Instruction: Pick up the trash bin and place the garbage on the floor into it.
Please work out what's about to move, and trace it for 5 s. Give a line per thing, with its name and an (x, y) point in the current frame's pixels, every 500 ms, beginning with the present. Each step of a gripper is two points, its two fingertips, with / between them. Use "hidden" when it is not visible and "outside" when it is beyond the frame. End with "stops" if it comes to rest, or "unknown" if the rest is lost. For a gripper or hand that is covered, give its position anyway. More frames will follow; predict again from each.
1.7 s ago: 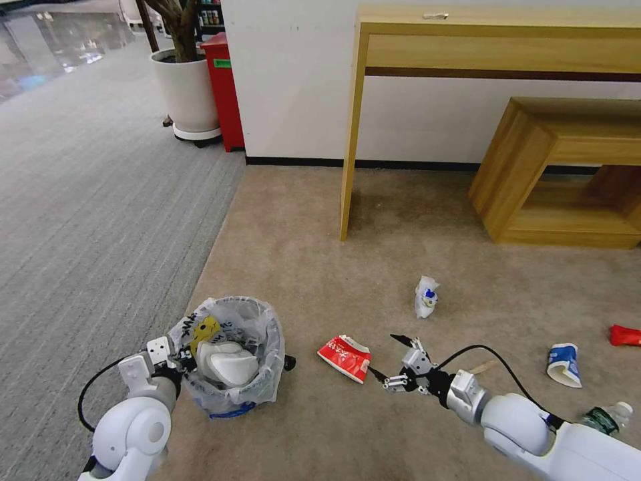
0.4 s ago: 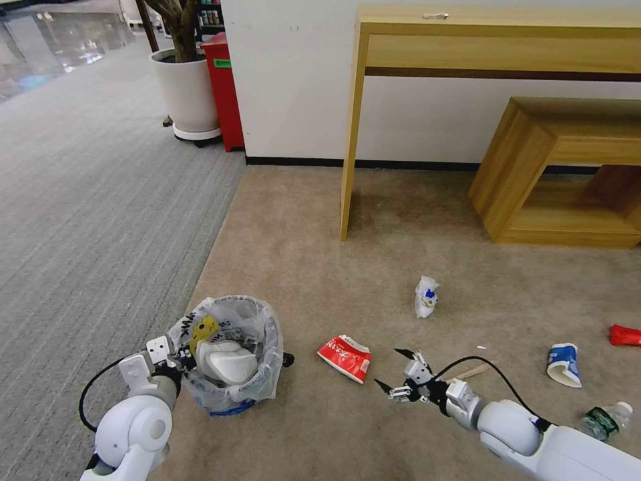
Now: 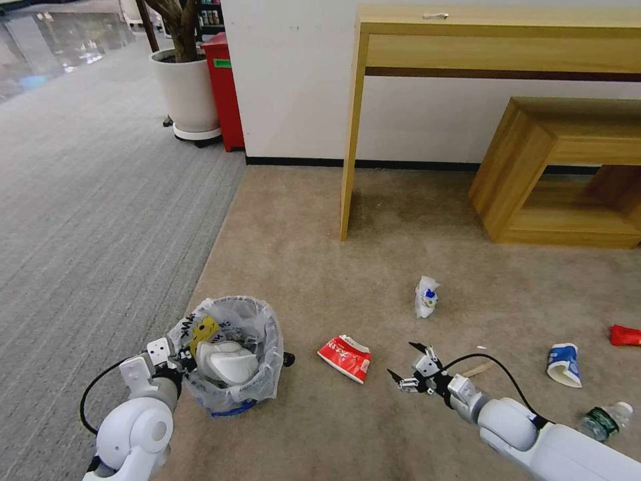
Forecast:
robot's right gripper: (411, 343)/(389, 370) (405, 341)/(384, 366) (396, 349)/(376, 374) (393, 345)/(373, 368) (390, 337)/(370, 359) (384, 339)/(364, 361) (377, 336)/(358, 357) (362, 335)/(343, 356) (351, 339)/(333, 360) (361, 344)/(343, 364) (361, 346)/(351, 356)

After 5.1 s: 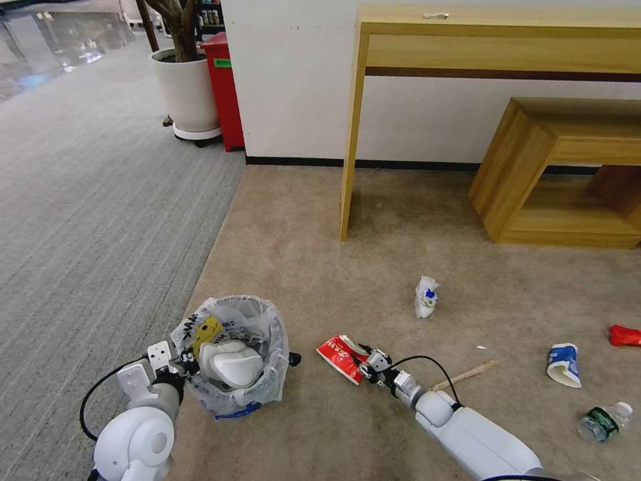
trash bin with plastic liner: (233, 357) (236, 357) (238, 358) (241, 359) (244, 359) (250, 358) stops
crushed red paper cup: (344, 359) (345, 356) (348, 350) (342, 340) (318, 330) (290, 320) (257, 317) (249, 324) (251, 340) (251, 350) (251, 357)
robot's left gripper: (192, 351)/(192, 351) (194, 351)/(194, 351) (196, 353)/(196, 353) (202, 354)/(202, 354) (204, 355)/(204, 355) (213, 356)/(213, 356) (219, 355)/(219, 355) (219, 352)/(219, 352) (218, 351)/(218, 351) (214, 350)/(214, 350) (213, 349)/(213, 349)
robot's right gripper: (360, 346)/(352, 355) (353, 352)/(353, 352) (364, 357)/(364, 357) (355, 344)/(355, 344) (335, 334)/(335, 334) (311, 322)/(311, 323) (284, 317)/(284, 317) (272, 325)/(272, 326) (271, 336)/(271, 336) (272, 345)/(272, 345) (273, 353)/(273, 353)

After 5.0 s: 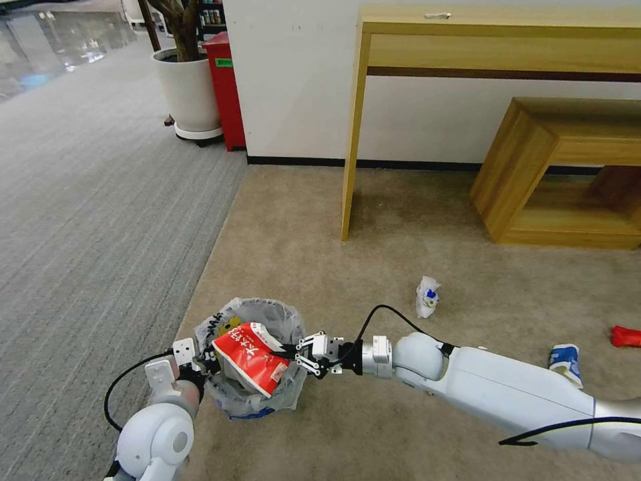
crushed red paper cup: (251, 357) (256, 358) (260, 360) (269, 348) (267, 347) (262, 345) (259, 343) (259, 342) (259, 340) stops
robot's right gripper: (273, 353)/(273, 353) (268, 346)/(267, 354) (273, 327)/(266, 362) (282, 308)/(270, 354) (305, 252)/(283, 292) (391, 211)/(356, 231) (448, 249)/(412, 265) (438, 272)/(417, 307) (440, 302)/(436, 345) (475, 321)/(477, 363) (474, 339)/(478, 380)

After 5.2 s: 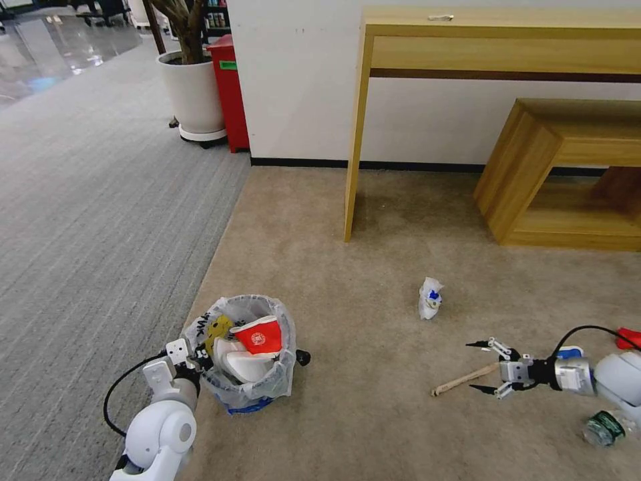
robot's right gripper: (469, 345)/(473, 386) (457, 361)/(460, 399) (461, 368)/(464, 406) (464, 366)/(464, 402) (462, 363)/(460, 397) (460, 360)/(456, 392) (451, 359)/(449, 389) (451, 369)/(452, 404) (448, 369)/(450, 404) (447, 370)/(449, 405) (443, 377)/(445, 411)

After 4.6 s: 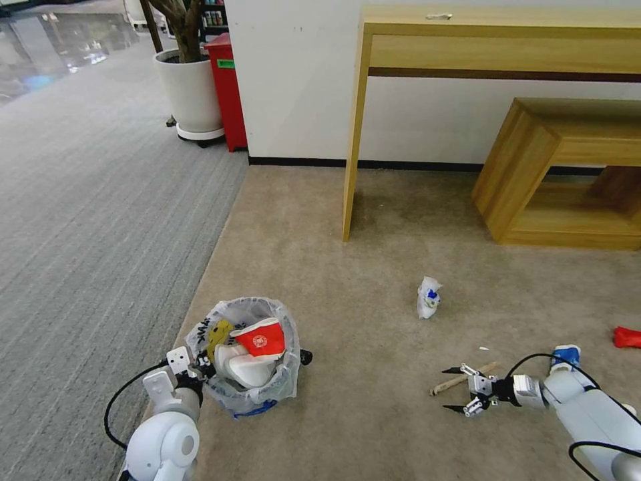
thin brown stick: (464, 378) (464, 378) (464, 378) (464, 378) (464, 377) (463, 376) (462, 375) (461, 372) (458, 362) (453, 342) (439, 303)
robot's right gripper: (447, 371)/(448, 405) (441, 379)/(443, 413) (442, 373)/(442, 405) (439, 365)/(438, 396) (437, 364)/(436, 394) (432, 368)/(431, 391) (429, 377)/(429, 380) (432, 379)/(432, 379) (428, 359)/(428, 359) (424, 326)/(424, 326) (416, 286)/(416, 286)

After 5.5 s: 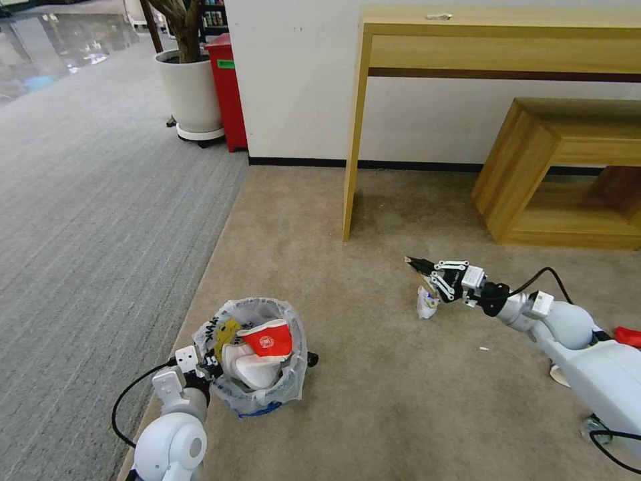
trash bin with plastic liner: (252, 357) (254, 357) (257, 356) (260, 354) (261, 353) (261, 353) (260, 353) (258, 350) (255, 347) (253, 345) (250, 343)
thin brown stick: (422, 279) (386, 259) (354, 240) (316, 251) (286, 270) (266, 303) (264, 314) (267, 312) (265, 313) (255, 320) (249, 329)
robot's left gripper: (215, 358)/(216, 358) (217, 358)/(217, 358) (223, 357)/(223, 357) (225, 356)/(225, 356) (226, 355)/(226, 355) (226, 352)/(226, 352) (222, 352)/(222, 352) (219, 344)/(219, 344) (216, 339)/(216, 339) (215, 336)/(215, 336) (212, 335)/(213, 334)
robot's right gripper: (407, 260)/(407, 260) (378, 235)/(378, 235) (352, 204)/(352, 204) (313, 209)/(313, 209) (280, 233)/(279, 233) (253, 273)/(253, 273) (250, 288)/(250, 288) (254, 285)/(254, 285) (252, 285)/(252, 285) (242, 292)/(242, 292) (234, 303)/(234, 304)

